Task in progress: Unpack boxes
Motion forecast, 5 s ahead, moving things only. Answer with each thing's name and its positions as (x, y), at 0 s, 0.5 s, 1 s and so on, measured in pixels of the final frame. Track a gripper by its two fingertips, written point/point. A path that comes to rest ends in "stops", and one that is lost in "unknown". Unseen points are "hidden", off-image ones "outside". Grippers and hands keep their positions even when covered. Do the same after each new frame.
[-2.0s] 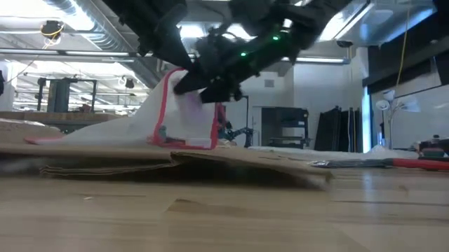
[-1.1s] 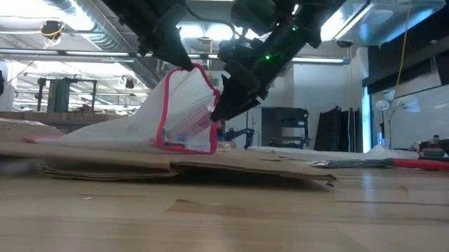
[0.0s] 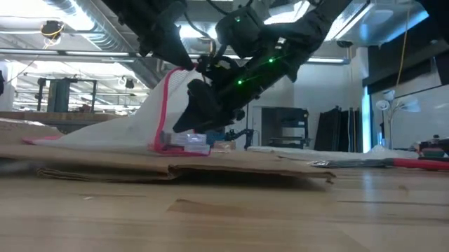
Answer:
white mesh pouch with pink zipper: (154, 122) (156, 122) (156, 122) (156, 122) (156, 122) (156, 121) (156, 121) (156, 121) stops
small pale pink box: (187, 139) (193, 137) stops
flat dark foil packet: (350, 163) (350, 163) (350, 163) (350, 163) (349, 164) (344, 163) (333, 158) (309, 132) (230, 116) (207, 118) (200, 124)
robot's left gripper: (193, 73)/(193, 73) (193, 73)/(193, 73) (192, 74)/(192, 74) (192, 74)/(192, 74) (192, 74)/(192, 74) (191, 72)/(192, 72) (191, 72)/(192, 72) (192, 72)/(192, 72) (200, 63)/(200, 63) (198, 65)/(198, 65) (196, 68)/(196, 68)
robot's right gripper: (177, 130)/(197, 131) (242, 113)/(245, 111) (345, 141)/(334, 137) (370, 173)/(350, 163) (368, 176)/(352, 172) (357, 174)/(352, 173) (339, 156)/(337, 157) (308, 128)/(308, 128) (222, 91)/(222, 91) (179, 97)/(180, 98) (191, 100)/(199, 103)

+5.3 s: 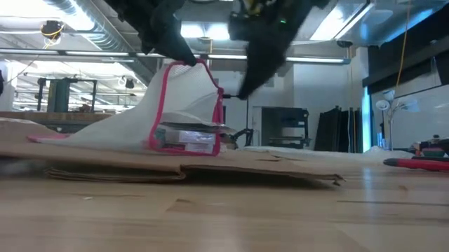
flattened cardboard box: (173, 162) (168, 162) (164, 162) stops
robot's right gripper: (237, 97)/(239, 99) (208, 129)/(211, 130) (225, 113)/(225, 113) (315, 121)/(315, 121) (356, 143)/(359, 142) (342, 142)/(351, 141) (341, 138)/(349, 141) (353, 99)/(363, 108) (439, 104)/outside outside outside

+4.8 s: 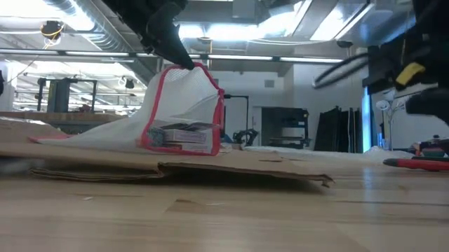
black case: hidden (441, 143) (321, 102) (221, 86) (189, 96) (186, 105) (184, 110) stops
robot's right gripper: outside outside (297, 77)/(297, 76) (204, 71)/(203, 70) (176, 96)/(177, 92) (200, 66)/(206, 64) (239, 121)/(245, 120) (224, 116)/(231, 117) (222, 110)/(229, 111) (217, 104)/(226, 106) (224, 117)/(225, 117)

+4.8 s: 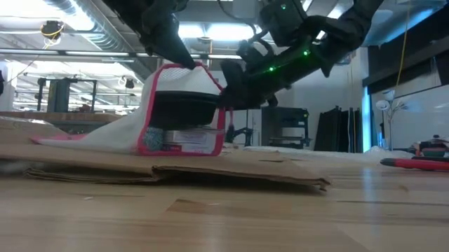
white mesh pouch with pink zipper: (159, 120) (163, 123) (166, 118) (169, 121) (172, 123) (173, 118) (175, 111) (175, 108) (176, 110) (171, 112) (165, 114)
small pale pink box: (188, 137) (189, 137) (186, 136) (188, 137) (189, 137) (173, 135) (170, 135) (165, 133) (170, 133) (176, 131) (182, 131)
flat dark foil packet: (192, 130) (192, 129) (189, 127) (192, 128) (195, 128) (173, 124) (171, 122) (167, 120) (174, 120) (179, 120) (185, 120)
black case: (183, 110) (180, 108) (178, 106) (185, 107) (192, 108) (182, 103) (179, 100) (175, 99) (178, 100) (173, 104) (170, 108)
gray patterned tape roll: (150, 139) (148, 136) (142, 136) (144, 138) (147, 140) (139, 139) (135, 138) (124, 136) (129, 135) (134, 136) (138, 136)
small white box with red print: (187, 148) (188, 148) (188, 149) (190, 149) (192, 150) (172, 148) (167, 148) (163, 148) (170, 148) (177, 148) (182, 148)
flattened cardboard box: (158, 164) (154, 163) (150, 165) (158, 166) (165, 168) (156, 178) (159, 178) (163, 177) (173, 175) (180, 170) (185, 165)
robot's left gripper: (194, 72)/(194, 72) (165, 65)/(164, 62) (108, 98)/(95, 99) (112, 125)/(97, 132) (113, 167)/(106, 171) (73, 147)/(73, 147) (73, 122)/(73, 122) (87, 104)/(87, 104) (95, 97)/(95, 97) (97, 93)/(97, 93) (97, 92)/(97, 92)
robot's right gripper: (215, 106)/(223, 109) (233, 127)/(233, 127) (241, 134)/(241, 134) (240, 135)/(240, 135) (239, 136)/(239, 136) (249, 139)/(249, 139) (241, 124)/(247, 130) (259, 35)/(262, 64) (169, 133)/(177, 141) (178, 141)/(179, 141) (180, 139)/(180, 139)

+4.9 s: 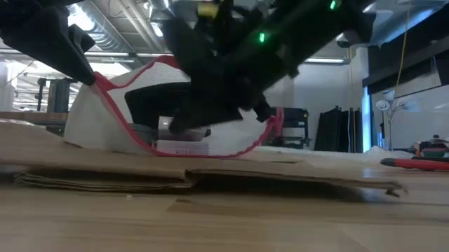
white mesh pouch with pink zipper: (167, 113) (158, 117) (154, 119) (156, 114) (157, 114) (155, 113) (154, 113) (153, 114) (153, 114) (156, 117) (160, 120)
small pale pink box: (181, 130) (188, 135) (185, 137) (180, 137) (182, 137) (183, 136) (185, 136) (188, 136) (189, 136) (187, 135) (184, 134)
flat dark foil packet: (184, 119) (192, 123) (191, 128) (189, 124) (191, 124) (193, 125) (195, 124) (199, 122) (200, 121) stops
black case: (168, 107) (174, 110) (168, 111) (165, 109) (165, 110) (166, 110) (166, 111) (170, 112) (173, 111) stops
gray patterned tape roll: (138, 136) (139, 136) (126, 137) (124, 137) (124, 137) (124, 137) (124, 137) (127, 137) stops
small white box with red print: (182, 148) (181, 147) (168, 146) (165, 146) (166, 146) (166, 146) (167, 146) (170, 146) (171, 146) (169, 146) (167, 145)
flattened cardboard box: (186, 166) (182, 161) (170, 160) (158, 158) (158, 158) (160, 158) (163, 158) (169, 158) (168, 158) (161, 158) (157, 157)
robot's left gripper: (97, 92)/(97, 92) (96, 92)/(96, 92) (62, 110)/(62, 110) (73, 107)/(73, 107) (77, 104)/(77, 104) (78, 103)/(77, 103) (78, 102)/(78, 102) (99, 47)/(97, 42) (172, 25)/(174, 16) (236, 107)/(244, 105) (248, 122)/(255, 121)
robot's right gripper: (173, 128)/(173, 128) (186, 130)/(186, 130) (239, 104)/(239, 104) (298, 116)/(298, 116) (265, 125)/(264, 120) (243, 129)/(240, 118) (235, 121)/(233, 112) (241, 117)/(241, 117) (240, 117)/(240, 116) (239, 117)/(239, 117) (236, 116)/(236, 116)

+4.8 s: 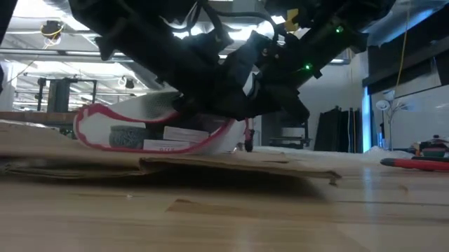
white mesh pouch with pink zipper: (160, 120) (159, 119) (159, 118) (158, 117) (154, 115) (151, 116) (151, 120) (151, 120) (151, 119) (158, 116) (152, 118)
small pale pink box: (186, 134) (181, 134) (177, 133) (171, 132) (159, 133) (160, 135) (180, 142) (184, 143) (182, 142) (169, 140) (170, 140)
flat dark foil packet: (198, 120) (197, 118) (195, 116) (193, 114) (189, 114) (190, 118) (197, 128) (199, 130) (198, 130) (197, 125) (199, 122)
black case: (175, 114) (174, 114) (173, 114) (172, 114) (174, 115) (177, 118) (182, 123) stops
gray patterned tape roll: (128, 137) (128, 137) (127, 138) (125, 138) (118, 138) (115, 138) (119, 137) stops
small white box with red print: (168, 146) (165, 145) (163, 145) (158, 144) (144, 145) (138, 145) stops
flattened cardboard box: (156, 157) (157, 157) (158, 156) (159, 155) (161, 156) (165, 158) (171, 162) (173, 163) (170, 163) (164, 162) (163, 162)
robot's left gripper: (247, 123)/(254, 122) (252, 116)/(253, 116) (243, 85)/(243, 85) (241, 79)/(241, 79) (248, 55)/(248, 55) (200, 63)/(200, 63) (196, 44)/(196, 44) (222, 83)/(227, 73) (188, 141)/(190, 137) (173, 131)/(180, 133) (182, 110)/(185, 105)
robot's right gripper: (236, 117)/(236, 117) (236, 116)/(236, 116) (235, 113)/(235, 113) (236, 115)/(236, 115) (232, 110)/(232, 110) (243, 125)/(243, 125) (249, 130)/(249, 130) stops

